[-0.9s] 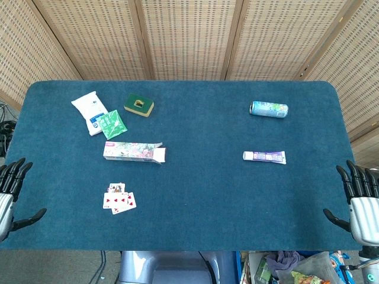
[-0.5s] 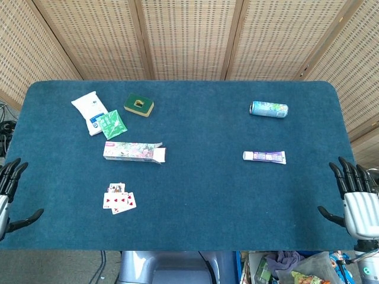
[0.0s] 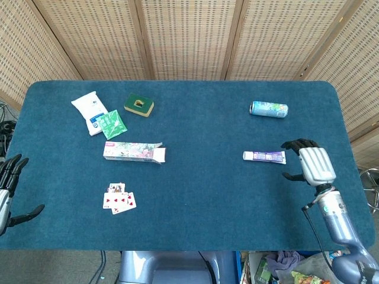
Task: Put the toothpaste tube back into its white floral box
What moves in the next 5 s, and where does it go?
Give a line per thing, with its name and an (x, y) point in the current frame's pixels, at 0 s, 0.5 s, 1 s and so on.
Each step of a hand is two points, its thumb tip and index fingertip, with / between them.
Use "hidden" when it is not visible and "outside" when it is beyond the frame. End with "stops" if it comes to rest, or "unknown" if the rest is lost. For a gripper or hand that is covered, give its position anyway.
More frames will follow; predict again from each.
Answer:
purple and white toothpaste tube: (265, 157) (265, 157) (265, 157) (265, 157) (265, 158) (266, 159) (275, 161) (285, 165) (289, 167) (290, 167) (293, 168)
white floral box: (134, 152) (134, 152) (134, 152) (134, 152) (134, 152) (134, 152) (134, 152) (134, 152) (134, 152) (134, 152) (143, 149)
left robot hand: (44, 205)/(28, 159) (41, 200)/(24, 154) (43, 199)/(26, 153) (43, 198)/(26, 152) (44, 198)/(26, 152) (48, 194)/(34, 148) (74, 177)/(71, 134) (106, 167)/(115, 128) (127, 165)/(140, 132) (132, 163)/(143, 138) (141, 158)/(153, 137)
right robot hand: (282, 173)/(281, 146) (276, 168)/(274, 143) (266, 169)/(264, 147) (265, 168)/(263, 148) (267, 166)/(265, 150) (267, 166)/(265, 151) (275, 168)/(272, 153) (285, 171)/(282, 157) (288, 173)/(286, 158) (289, 173)/(287, 158) (292, 173)/(290, 159)

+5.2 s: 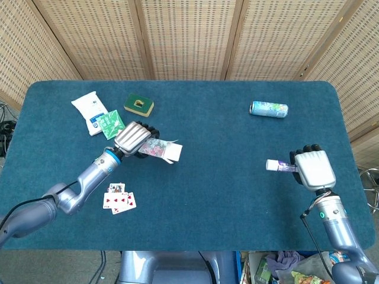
purple and white toothpaste tube: (295, 168) (291, 166) (273, 166) (269, 166) (266, 166) (272, 166) (273, 165) (273, 162) hidden hidden hidden
white floral box: (149, 146) (175, 144) (199, 146) (210, 149) (217, 151) (222, 155) (228, 157) (236, 160) (243, 161) (243, 154) (220, 148)
left robot hand: (146, 156)/(159, 135) (170, 154)/(190, 136) (195, 156)/(215, 138) (205, 159)/(226, 139) (213, 160)/(233, 140) (219, 164)/(237, 142) (226, 167)/(242, 144) (236, 170)/(248, 145) (245, 171)/(250, 146) (244, 165)/(245, 139) (219, 158)/(223, 134)
right robot hand: (294, 174)/(291, 159) (291, 173)/(287, 157) (274, 173)/(269, 156) (271, 172)/(266, 155) (266, 172)/(262, 155) (265, 171)/(262, 155) (263, 171)/(260, 153) (261, 170)/(259, 149) (262, 163)/(260, 133) (288, 150)/(286, 112) (325, 147)/(324, 107)

